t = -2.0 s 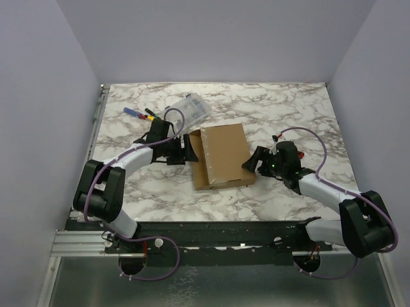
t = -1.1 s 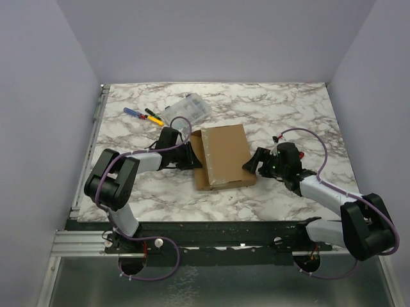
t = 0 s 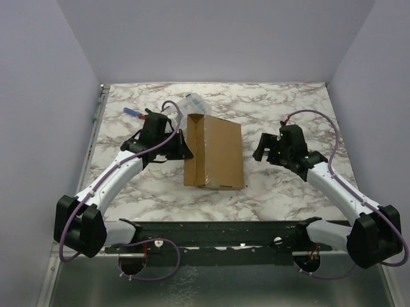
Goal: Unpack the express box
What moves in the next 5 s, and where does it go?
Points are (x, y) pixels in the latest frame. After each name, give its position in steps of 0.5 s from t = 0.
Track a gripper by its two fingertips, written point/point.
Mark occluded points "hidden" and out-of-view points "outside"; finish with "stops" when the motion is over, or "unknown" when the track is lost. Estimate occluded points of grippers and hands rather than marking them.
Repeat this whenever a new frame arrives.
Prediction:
brown cardboard box: (213, 152) (201, 145) (195, 144) (192, 145) (190, 143) (194, 138) (194, 137) (195, 138) (194, 143) (196, 148) (200, 150)
blue blister pack with white back: hidden hidden hidden hidden (189, 157) (183, 151) (185, 151) (188, 151) (197, 160) (198, 166) (199, 167)
robot's left gripper: (192, 155)/(192, 155) (184, 148)/(184, 148) (182, 146)/(182, 146) (180, 147)/(180, 147) (177, 145)/(177, 145) (180, 136)/(180, 136) (184, 134)/(184, 134) (181, 130)/(181, 130) (165, 122)/(166, 123) (155, 126)/(170, 128) (148, 120)/(171, 122)
robot's right gripper: (255, 154)/(275, 158) (224, 147)/(244, 146) (194, 148)/(213, 144) (196, 147)/(214, 146) (209, 148)/(226, 149) (228, 169)/(248, 169) (210, 157)/(230, 156) (217, 160)/(232, 160) (229, 167)/(238, 167) (231, 170)/(246, 169) (214, 153)/(231, 150)

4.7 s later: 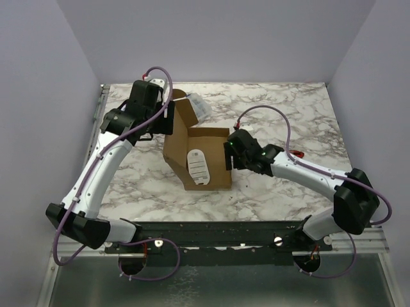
brown cardboard box: (197, 149) (202, 150) stops
blue blister pack with white back: (199, 167) (199, 167) (199, 167) (199, 167) (199, 167) (198, 167) (203, 159) (220, 143) (260, 136) (304, 155) (320, 180)
robot's left gripper: (150, 124)/(170, 127) (145, 119)/(169, 121) (130, 119)/(157, 119) (151, 122)/(175, 124) (153, 119)/(177, 120) (158, 106)/(182, 107) (143, 117)/(168, 115) (133, 120)/(157, 116) stops
robot's right gripper: (228, 163)/(245, 160) (201, 155)/(215, 152) (202, 154)/(212, 154) (201, 155)/(210, 156) (200, 159)/(208, 161) (199, 160)/(202, 161) (205, 152)/(205, 152) (224, 134)/(225, 134) (282, 128)/(282, 128) (322, 155)/(322, 156) (336, 176)/(336, 177)

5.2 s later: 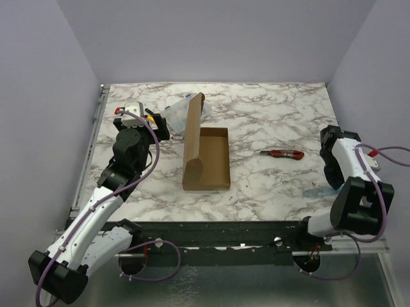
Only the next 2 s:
robot's left gripper: (139, 121)/(163, 118) (139, 120)/(163, 118) (139, 120)/(163, 118) (121, 92)/(148, 86) (68, 88)/(95, 80)
robot's right gripper: (337, 189)/(338, 189) (335, 184)/(336, 186) (329, 149)/(341, 166) (305, 99)/(327, 105) (365, 98)/(396, 100)

